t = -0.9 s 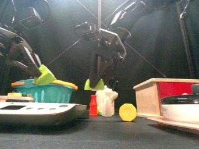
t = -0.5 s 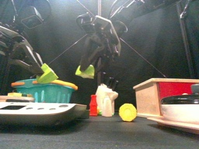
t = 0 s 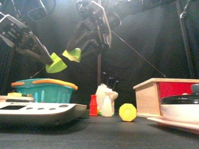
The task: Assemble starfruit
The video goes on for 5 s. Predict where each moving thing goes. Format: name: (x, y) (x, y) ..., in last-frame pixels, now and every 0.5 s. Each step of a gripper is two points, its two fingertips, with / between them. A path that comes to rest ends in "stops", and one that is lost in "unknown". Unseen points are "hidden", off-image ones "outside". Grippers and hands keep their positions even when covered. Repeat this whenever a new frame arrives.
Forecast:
green toy starfruit half: (56, 64) (60, 57) (63, 52) (63, 52) (64, 52) (64, 52) (64, 52) (64, 52) (63, 53) stops
green toy starfruit half: (73, 55) (72, 48) (71, 41) (71, 43) (71, 46) (71, 46) (70, 46) (69, 47) (69, 48) (68, 49) (67, 48)
left gripper: (52, 63)/(53, 61) (56, 56)/(56, 56) (60, 50)/(58, 51) (61, 50)/(58, 51) (61, 50)/(59, 52) (61, 50)/(59, 52) (61, 50)/(59, 52) (61, 50)/(59, 52) (60, 51)/(58, 53) stops
right gripper: (67, 51)/(76, 57) (67, 43)/(75, 50) (65, 36)/(74, 44) (65, 38)/(74, 47) (65, 41)/(74, 50) (64, 41)/(74, 50) (64, 41)/(74, 50) (63, 41)/(73, 51) (62, 42)/(72, 51) (61, 44)/(72, 53) (60, 42)/(71, 52)

